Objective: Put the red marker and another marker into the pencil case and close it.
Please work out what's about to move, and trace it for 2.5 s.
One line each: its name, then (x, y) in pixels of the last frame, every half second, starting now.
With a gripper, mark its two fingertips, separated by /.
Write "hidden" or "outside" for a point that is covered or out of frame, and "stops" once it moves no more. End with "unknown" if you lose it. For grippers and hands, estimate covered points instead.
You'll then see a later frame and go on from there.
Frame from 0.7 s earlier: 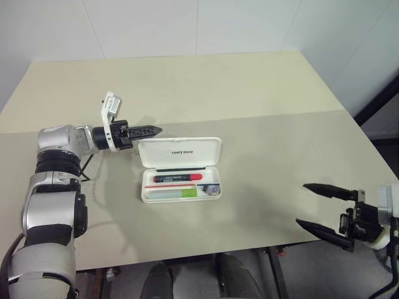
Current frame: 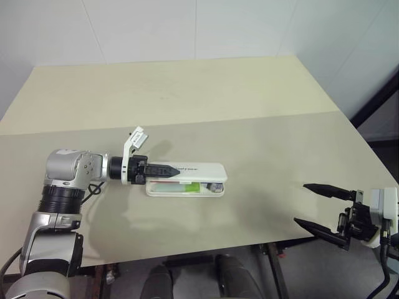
left gripper: (180, 173)/(181, 172) (178, 183)/(179, 183) (173, 183)/(174, 189) (161, 174)/(160, 194) (148, 166)/(147, 199) (136, 169)/(132, 206)
right gripper: (303, 185)/(294, 219) (300, 184)/(290, 217) (296, 180)/(286, 212) (291, 172)/(282, 204) (286, 164)/(279, 195) (282, 158)/(276, 189)

